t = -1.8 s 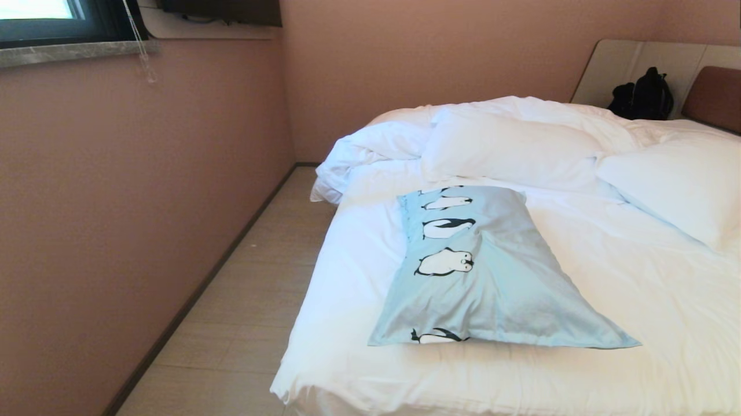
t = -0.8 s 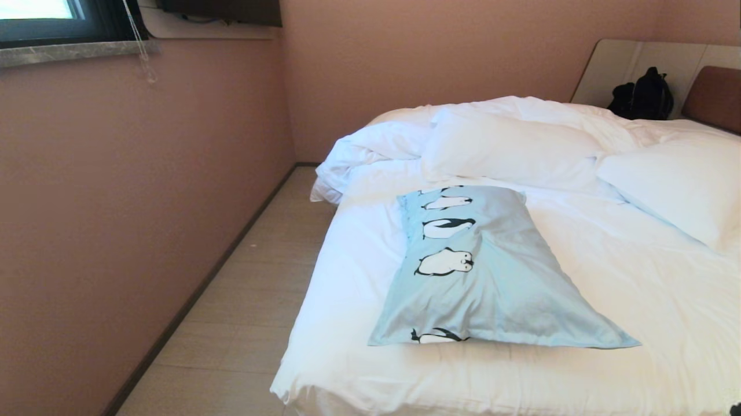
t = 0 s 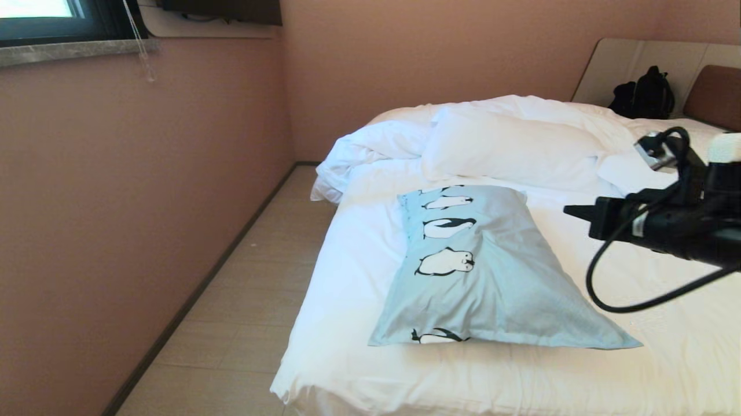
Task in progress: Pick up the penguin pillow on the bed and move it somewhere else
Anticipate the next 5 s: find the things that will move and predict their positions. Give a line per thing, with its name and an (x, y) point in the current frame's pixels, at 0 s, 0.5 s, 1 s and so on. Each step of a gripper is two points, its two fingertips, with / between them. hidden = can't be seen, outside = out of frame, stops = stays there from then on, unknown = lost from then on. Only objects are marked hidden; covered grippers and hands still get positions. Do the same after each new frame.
light blue penguin pillow: (480, 270) (480, 270) (480, 270) (480, 271) (480, 273) (480, 274) (480, 273) (479, 273) (485, 270) (511, 261) (536, 251)
robot's right gripper: (565, 202)/(565, 202) (502, 201)/(502, 201) (486, 213)/(490, 213) (475, 217)/(506, 218) (467, 233)/(508, 228) (454, 264)/(493, 255) (447, 291)/(484, 281) (455, 296)/(475, 290) (466, 264)/(468, 263) (478, 234)/(478, 234) (500, 203)/(500, 203)

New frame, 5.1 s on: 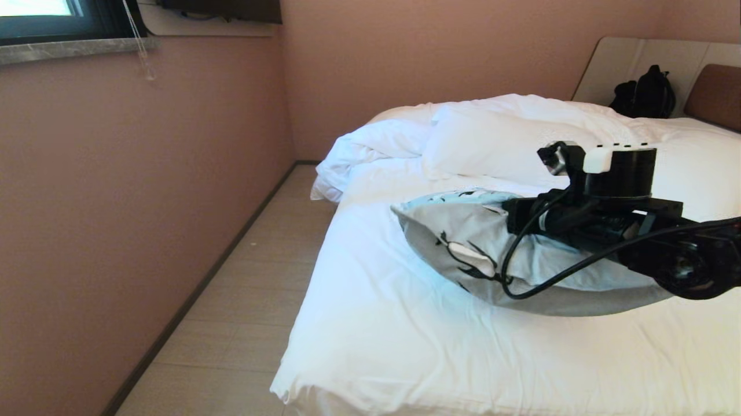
light blue penguin pillow: (540, 250) (578, 221) (616, 192) (618, 193) (624, 192) (629, 186) (635, 182) (647, 174) (660, 165) (673, 157) (692, 152)
robot's right gripper: (505, 198)/(505, 198) (552, 153)/(552, 153) (597, 118)/(598, 118) (603, 115)/(603, 115) (607, 110)/(608, 110) (615, 105)/(615, 105) (623, 99)/(623, 99) (642, 88)/(643, 88) (676, 79)/(677, 79) (698, 73)/(699, 73) (739, 66)/(740, 66)

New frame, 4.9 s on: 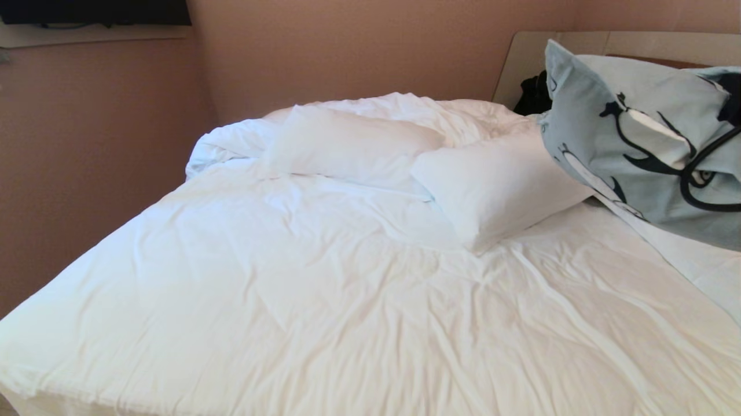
light blue penguin pillow: (689, 153) (701, 149) (710, 147) (717, 146) (728, 143) (724, 159) (710, 184) (713, 197) (720, 185) (733, 158) (722, 170)
robot's right gripper: (727, 68)/(728, 68) outside outside outside outside outside (740, 126)/(740, 126) outside outside outside outside

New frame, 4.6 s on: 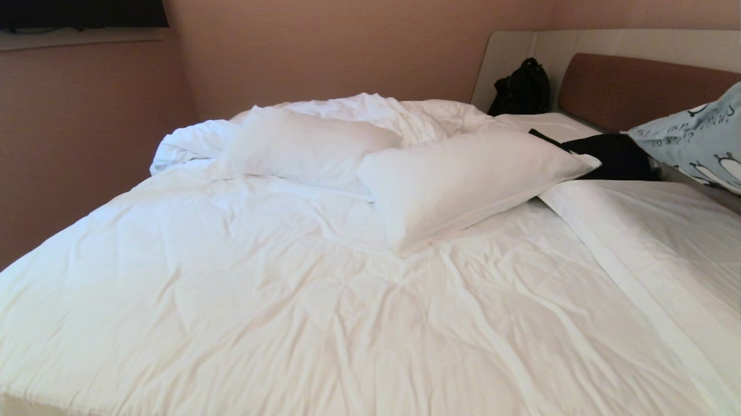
light blue penguin pillow: (735, 153) (719, 175) (714, 177) (713, 174) (720, 179) (720, 184) (716, 194) (714, 208) (711, 222) (710, 226) (709, 228)

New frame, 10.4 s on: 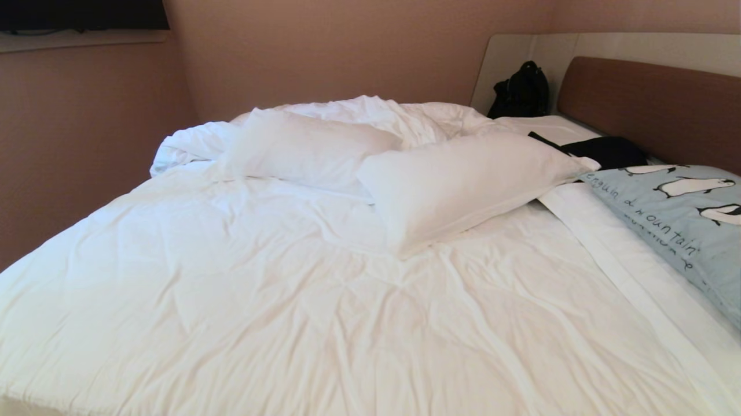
robot's right gripper: outside outside outside outside outside outside outside outside (735, 211)/(735, 211) (705, 191)/(705, 191) (692, 203)/(692, 203)

